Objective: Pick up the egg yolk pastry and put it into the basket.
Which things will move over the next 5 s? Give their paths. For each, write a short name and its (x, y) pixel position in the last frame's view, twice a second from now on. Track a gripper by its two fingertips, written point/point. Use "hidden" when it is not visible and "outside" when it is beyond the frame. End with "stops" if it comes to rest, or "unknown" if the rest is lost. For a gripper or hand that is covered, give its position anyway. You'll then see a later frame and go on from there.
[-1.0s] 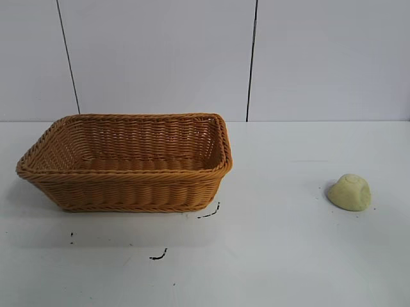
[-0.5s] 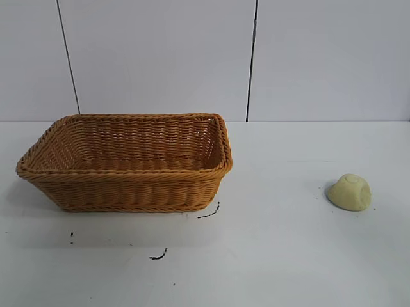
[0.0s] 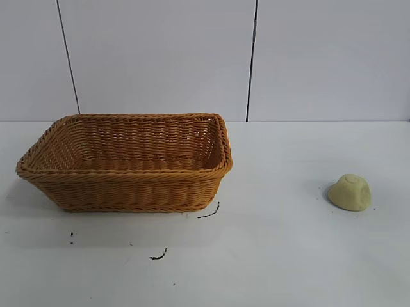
pale yellow egg yolk pastry: (350, 193) (350, 193) (350, 193) (350, 193) (350, 193) (350, 191) (351, 190) (358, 115) (334, 64) (256, 71) (157, 109)
black robot gripper: outside outside (376, 108)/(409, 110) (347, 147)/(399, 149) (327, 185)/(387, 187) (337, 192)/(377, 189) (347, 196)/(368, 187) (353, 121)/(375, 111) (328, 70)/(351, 58) (251, 78)/(272, 65) (154, 116)/(171, 106)

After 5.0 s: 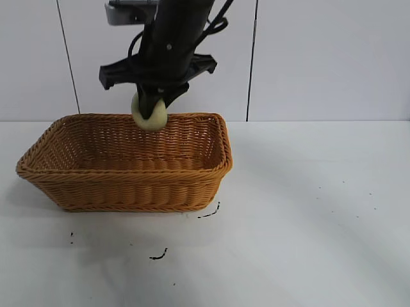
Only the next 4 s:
pale yellow egg yolk pastry: (149, 112) (147, 156) (145, 162) stops
black robot gripper: (146, 119)/(163, 109) (143, 162)/(161, 153) (129, 141)/(174, 130) (169, 68)/(216, 64) (270, 64)/(314, 62) (314, 64)/(359, 65) outside outside outside

